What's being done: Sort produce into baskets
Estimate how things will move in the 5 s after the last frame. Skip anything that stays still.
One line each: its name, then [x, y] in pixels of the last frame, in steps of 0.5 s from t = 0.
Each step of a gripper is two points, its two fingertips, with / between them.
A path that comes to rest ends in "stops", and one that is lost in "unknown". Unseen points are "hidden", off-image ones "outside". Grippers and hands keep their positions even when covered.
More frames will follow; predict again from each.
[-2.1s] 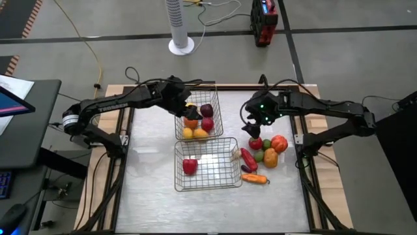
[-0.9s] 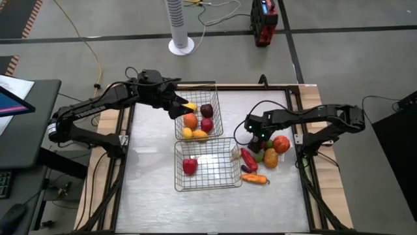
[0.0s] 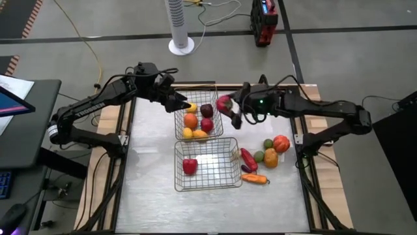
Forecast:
red pomegranate: [224, 104] [210, 112] [209, 127] [208, 131] stops
green lime: [268, 144] [268, 144] [268, 144] [268, 144] [268, 144] [268, 144] hidden hidden [217, 106] [214, 107] [210, 108]
robot's left gripper: [187, 99]/[191, 106] [181, 96]/[184, 102] [179, 94]/[183, 102] [180, 93]/[184, 101] [181, 94]/[184, 102] [180, 93]/[184, 102] [179, 91]/[184, 99] [177, 88]/[184, 95] [177, 78]/[184, 87] [177, 85]/[184, 95] [176, 82]/[184, 91]
robot's right gripper: [220, 111]/[226, 96] [205, 113]/[212, 100] [226, 119]/[234, 105] [257, 140]/[268, 130] [265, 144]/[274, 135] [265, 148]/[272, 138] [264, 148]/[269, 140] [241, 124]/[246, 116] [206, 112]/[211, 103] [230, 126]/[237, 115] [252, 158]/[250, 146]

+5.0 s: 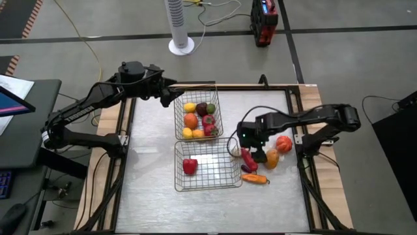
green lime: [259, 156] [259, 156] hidden [223, 110] [215, 115] [211, 118] stops
brown potato: [272, 159] [272, 159] [272, 159] [272, 159] [272, 159] [272, 159] [272, 159] [272, 159] [272, 159] [272, 159] [256, 151]
robot's right gripper: [252, 158]/[250, 146] [260, 162]/[257, 151] [255, 157]/[254, 147] [227, 121]/[231, 112] [210, 111]/[214, 101] [225, 126]/[231, 115] [247, 147]/[254, 138] [261, 161]/[268, 151] [276, 166]/[270, 150] [281, 164]/[270, 152] [274, 165]/[266, 154]

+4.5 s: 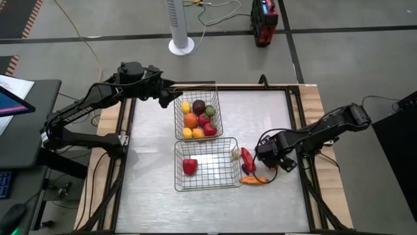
brown potato: [272, 159] [256, 151] [240, 143] [230, 144] [227, 158] [224, 171] [221, 177] [218, 178] stops
white garlic bulb: [237, 154] [237, 154] [237, 154] [237, 154] [237, 154] [237, 154] [237, 154] [238, 152] [241, 144] [237, 123] [223, 123]
robot's right gripper: [281, 164]/[270, 152] [274, 165]/[266, 154] [256, 148]/[256, 134] [227, 149]/[227, 135] [230, 155]/[231, 140] [246, 153]/[249, 138] [240, 160]/[239, 146] [237, 159]/[236, 148] [239, 148]/[239, 142] [241, 124]/[243, 118] [221, 128]/[222, 123]

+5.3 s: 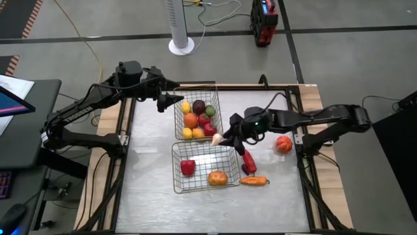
white garlic bulb: [217, 139] [226, 148] [217, 154] [207, 164] [208, 165] [207, 165] [207, 165] [207, 165] [204, 164] [203, 162] [203, 161]
long red pepper: [249, 161] [249, 161] [249, 161] [249, 161] [250, 161] [249, 154] [239, 139] [226, 140] [220, 153] [220, 159] [220, 159]
robot's left gripper: [180, 86]/[183, 97] [178, 77]/[184, 89] [178, 78]/[184, 90] [178, 78]/[184, 90] [176, 76]/[183, 87] [176, 76]/[183, 86] [175, 75]/[183, 86] [176, 74]/[183, 84] [177, 78]/[183, 89] stops
robot's right gripper: [219, 144]/[220, 138] [228, 155]/[229, 149] [236, 159]/[239, 149] [249, 153]/[253, 143] [243, 156]/[247, 146] [248, 153]/[249, 149] [236, 134]/[237, 132] [214, 119]/[215, 116] [210, 140]/[211, 132] [242, 149]/[244, 138] [244, 165]/[247, 155]

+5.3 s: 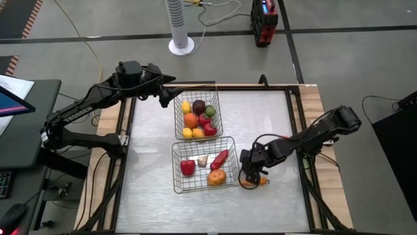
long red pepper: [220, 159] [218, 160] [216, 161] [210, 159] [212, 162] stops
orange carrot: [254, 181] [254, 181] [254, 181] [254, 181] [253, 183] [239, 164] [224, 146] [217, 154] stops
robot's left gripper: [176, 79]/[183, 90] [176, 80]/[183, 91] [177, 81]/[183, 92] [177, 81]/[183, 92] [176, 80]/[183, 91] [177, 83]/[183, 94] [179, 85]/[183, 96] [179, 89]/[182, 100] [179, 89]/[182, 100] [178, 84]/[183, 95] [179, 81]/[183, 90]
robot's right gripper: [245, 172]/[248, 161] [240, 172]/[244, 162] [239, 165]/[241, 159] [250, 179]/[252, 168] [255, 188]/[257, 177] [262, 167]/[265, 159] [227, 152]/[228, 143] [230, 155]/[233, 143] [241, 171]/[244, 160] stops

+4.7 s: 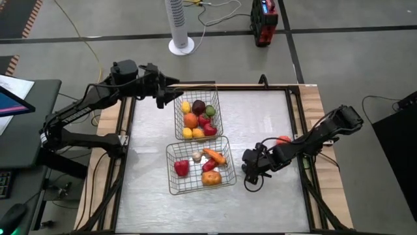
small purple eggplant: [245, 170] [245, 170] [245, 170] [236, 169] [226, 167] [215, 165] stops
robot's right gripper: [244, 170]/[248, 160] [243, 171]/[245, 160] [241, 174]/[244, 164] [244, 162]/[245, 159] [224, 140]/[226, 137] [217, 151]/[220, 143] [247, 147]/[255, 139] [277, 150]/[286, 140] [279, 152]/[290, 139] [279, 150]/[290, 137] [282, 152]/[288, 140]

